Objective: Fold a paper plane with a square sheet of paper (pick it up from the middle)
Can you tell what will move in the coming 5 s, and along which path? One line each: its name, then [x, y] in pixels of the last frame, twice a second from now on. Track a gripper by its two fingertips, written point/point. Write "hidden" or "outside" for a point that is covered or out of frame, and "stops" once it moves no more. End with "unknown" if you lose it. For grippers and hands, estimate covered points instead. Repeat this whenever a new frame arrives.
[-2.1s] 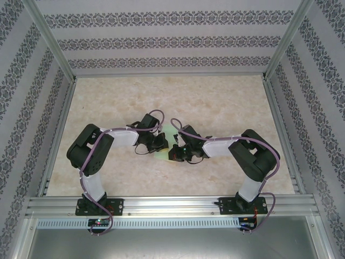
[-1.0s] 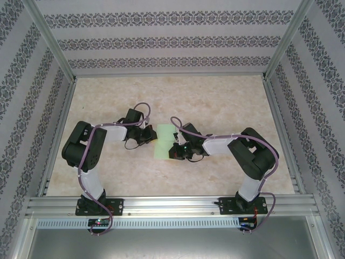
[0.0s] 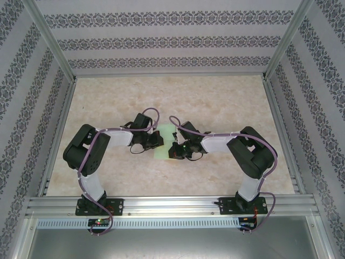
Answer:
robot's left gripper: [163, 145]/[163, 144] [163, 144]/[163, 144] [163, 144]/[163, 144] [163, 144]/[163, 144] [163, 144]/[163, 144] [163, 144]/[163, 144] [163, 144]/[163, 144] [163, 137]/[164, 137] [161, 139]/[163, 138] [161, 143]/[162, 143] [161, 144]/[162, 143]
robot's right gripper: [169, 158]/[169, 158] [167, 154]/[167, 154] [164, 150]/[164, 150] [165, 152]/[165, 152] [168, 155]/[168, 155] [172, 160]/[172, 160] [172, 149]/[176, 151] [172, 145]/[177, 147] [170, 145]/[175, 147] [169, 144]/[173, 146] [167, 143]/[171, 145]

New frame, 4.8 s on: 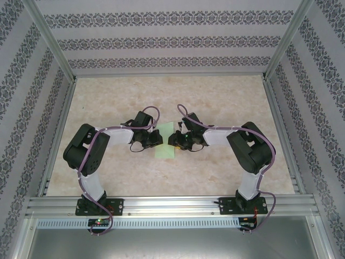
light green folded paper: [165, 140] [164, 140] [168, 138] [177, 136] [188, 139] [175, 144] [165, 146] stops
robot's left gripper: [161, 144]/[162, 143] [161, 143]/[162, 143] [161, 138]/[162, 138] [147, 123]/[148, 123] [129, 124]/[131, 123] [118, 128]/[121, 127] [124, 133]/[128, 131] [154, 146]/[156, 146] stops
robot's right gripper: [168, 144]/[172, 146] [167, 144]/[170, 146] [168, 146]/[168, 146] [186, 128]/[186, 128] [198, 140]/[198, 140] [168, 149]/[171, 148] [155, 142]/[166, 141] [178, 126]/[194, 130] [169, 139]/[179, 142] [166, 144]/[173, 147] [164, 143]/[170, 146]

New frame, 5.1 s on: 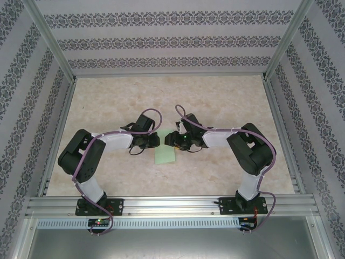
robot's left gripper: [156, 144]/[158, 143] [157, 143]/[160, 143] [160, 144]/[167, 146] [164, 162]/[172, 169] [167, 160]/[171, 164] [168, 160]/[168, 160] [163, 159]/[164, 159] [163, 159]/[163, 159] [161, 157]/[161, 157] [160, 153]/[160, 153] [160, 152]/[160, 152]
robot's right gripper: [165, 143]/[171, 146] [169, 143]/[172, 145] [170, 145]/[171, 145] [170, 145]/[171, 145] [170, 145]/[172, 146] [170, 144]/[173, 146] [175, 132]/[179, 134] [164, 139]/[165, 139] [167, 141]/[168, 142] stops

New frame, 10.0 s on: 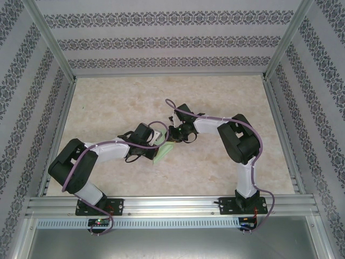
robot's right gripper: [166, 141]/[168, 141] [166, 140]/[169, 141] [169, 140]/[171, 141] [165, 146]/[166, 147] [168, 150]/[169, 150] [170, 148]/[171, 148] [172, 147]/[173, 148] [173, 144]/[174, 144] [175, 145]/[177, 145] [169, 148]/[169, 148] [166, 149]/[166, 149]

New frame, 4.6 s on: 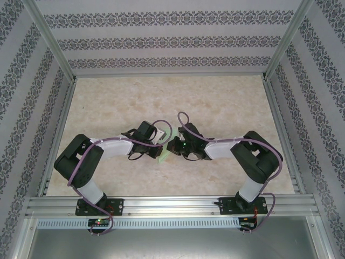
robot's left gripper: [160, 152]/[160, 152] [160, 151]/[160, 151] [160, 150]/[161, 151] [160, 150]/[161, 150] [161, 150]/[161, 150] [161, 150]/[161, 150] [161, 150]/[161, 150] [161, 150]/[161, 150] [161, 150]/[161, 150] [159, 144]/[165, 146] [157, 139]/[160, 140]
robot's right gripper: [167, 148]/[167, 148] [166, 150]/[166, 150] [167, 150]/[167, 150] [165, 155]/[165, 155] [162, 156]/[162, 156] [161, 158]/[161, 158] [160, 161]/[160, 161] [159, 160]/[159, 160] [161, 160]/[161, 160] [173, 137]/[173, 137] [167, 142]/[167, 142]

